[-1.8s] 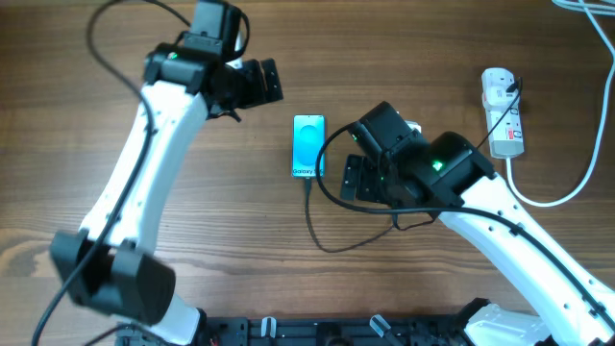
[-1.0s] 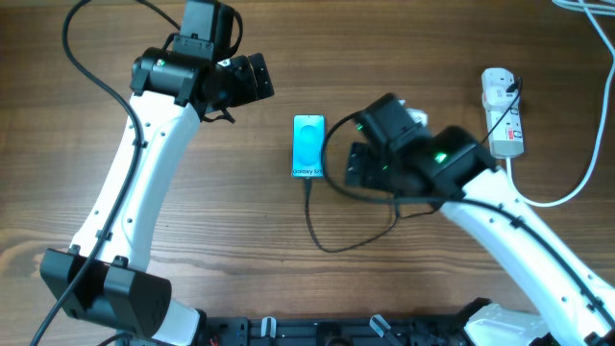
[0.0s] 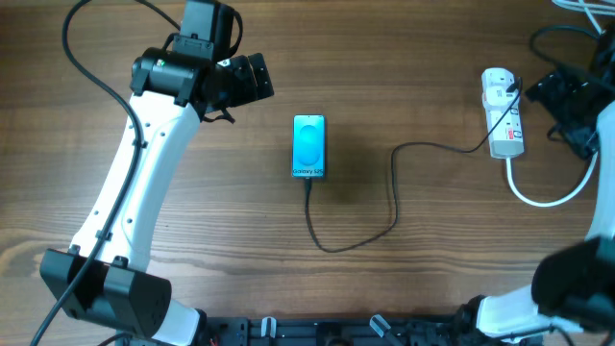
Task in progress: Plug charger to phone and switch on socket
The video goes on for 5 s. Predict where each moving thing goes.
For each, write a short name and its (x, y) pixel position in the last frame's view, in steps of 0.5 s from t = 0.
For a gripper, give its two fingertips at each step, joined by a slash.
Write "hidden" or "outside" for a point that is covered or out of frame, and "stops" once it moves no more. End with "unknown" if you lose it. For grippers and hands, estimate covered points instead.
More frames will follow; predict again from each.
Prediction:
robot's right gripper: (539, 100)/(576, 139) (548, 94)/(585, 131) (546, 93)/(582, 125) (527, 106)/(562, 134) (519, 109)/(553, 136) (518, 112)/(552, 140) (515, 111)/(548, 138) (512, 119)/(545, 148) (554, 111)/(597, 147) (548, 134)/(602, 174) (506, 192)/(555, 230)

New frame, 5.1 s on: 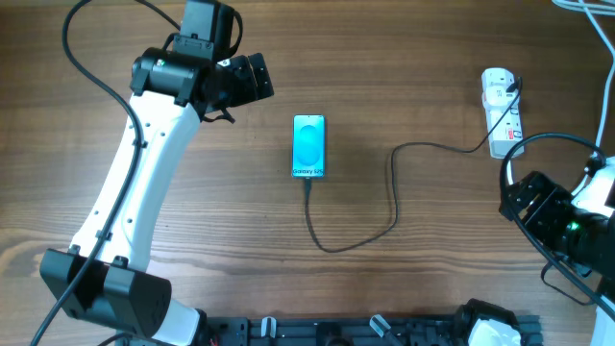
robot's right gripper: (505, 192)/(555, 230) (503, 185)/(552, 223) (481, 158)/(537, 176) (438, 171)/(492, 166) (433, 176)/(484, 167) (437, 177)/(489, 168) (444, 174)/(496, 170) (444, 177)/(496, 175) (448, 177)/(502, 175) stops

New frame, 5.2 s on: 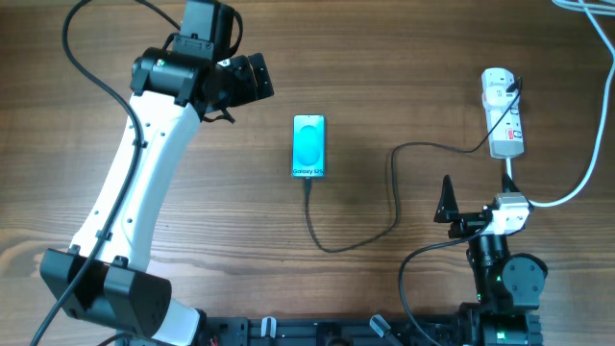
robot's left gripper: (213, 98)/(263, 83) (213, 98)/(263, 83) (213, 98)/(263, 83) (213, 98)/(263, 83) (215, 109)/(265, 96) (218, 132)/(267, 120) (209, 157)/(258, 146) (198, 172)/(245, 161) (202, 182)/(247, 179) (197, 184)/(242, 186) (185, 184)/(230, 184)

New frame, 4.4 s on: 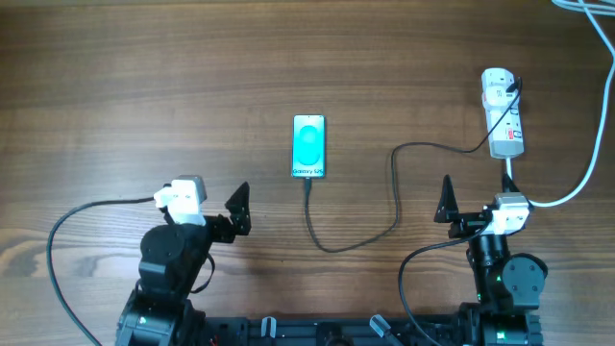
robot's left gripper: (199, 182)/(245, 184) (187, 187)/(232, 186) (178, 181)/(224, 182) (166, 184)/(214, 182) stops

